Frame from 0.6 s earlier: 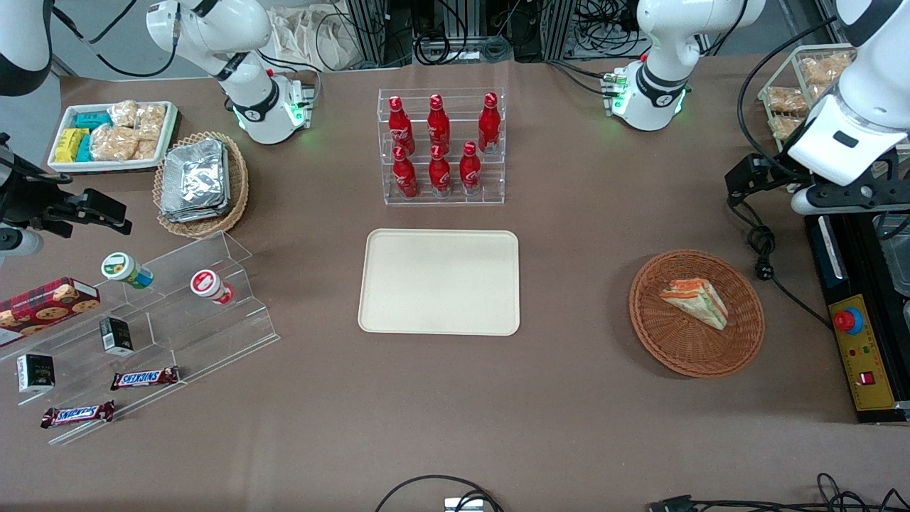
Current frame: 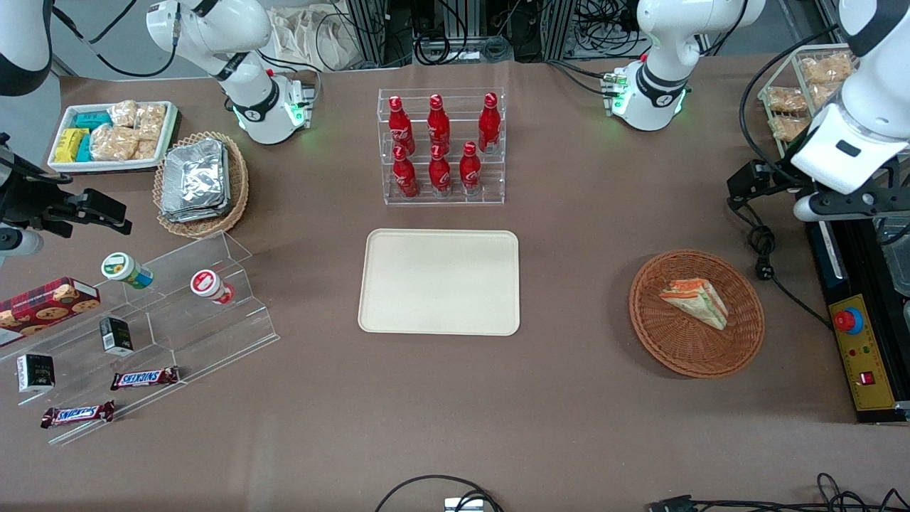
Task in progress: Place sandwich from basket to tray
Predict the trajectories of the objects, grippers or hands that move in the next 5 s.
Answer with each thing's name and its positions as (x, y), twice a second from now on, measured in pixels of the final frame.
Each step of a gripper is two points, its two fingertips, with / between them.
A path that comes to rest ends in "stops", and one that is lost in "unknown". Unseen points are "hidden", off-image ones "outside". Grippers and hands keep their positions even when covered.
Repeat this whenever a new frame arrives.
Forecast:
triangular sandwich: (695, 302) (695, 302) (695, 302) (695, 302) (695, 302) (698, 300) (705, 293) (636, 283) (567, 274) (537, 279) (510, 286)
gripper: (736, 206)/(795, 202) (731, 260)/(772, 236) (714, 287)/(740, 259) (699, 303)/(720, 274) (686, 310)/(704, 282) (690, 303)/(697, 293) (715, 284)/(720, 277) (686, 252)/(695, 247) (556, 238)/(566, 237) (491, 276)/(498, 276) (481, 281)/(487, 281)

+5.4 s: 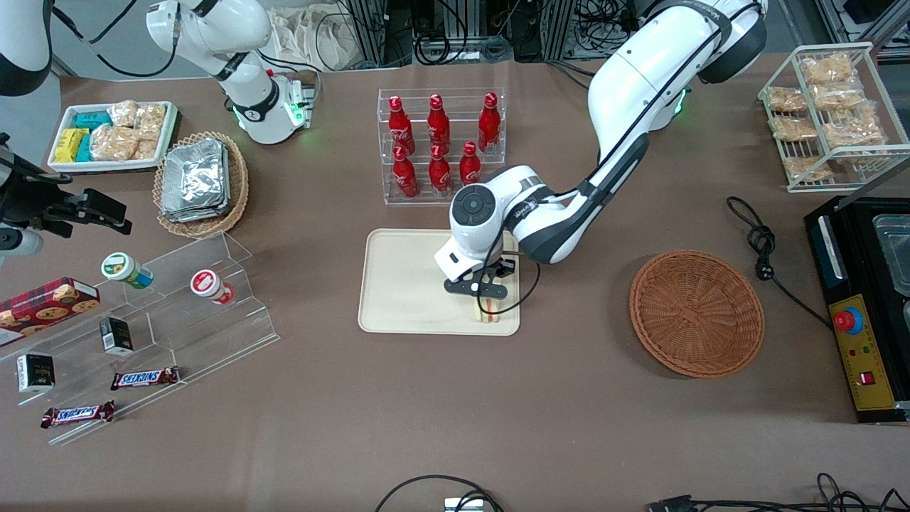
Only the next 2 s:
gripper: (480, 276)/(491, 278) (469, 275)/(504, 279) (479, 292)/(522, 288) (587, 285)/(638, 275) (710, 266)/(767, 258)

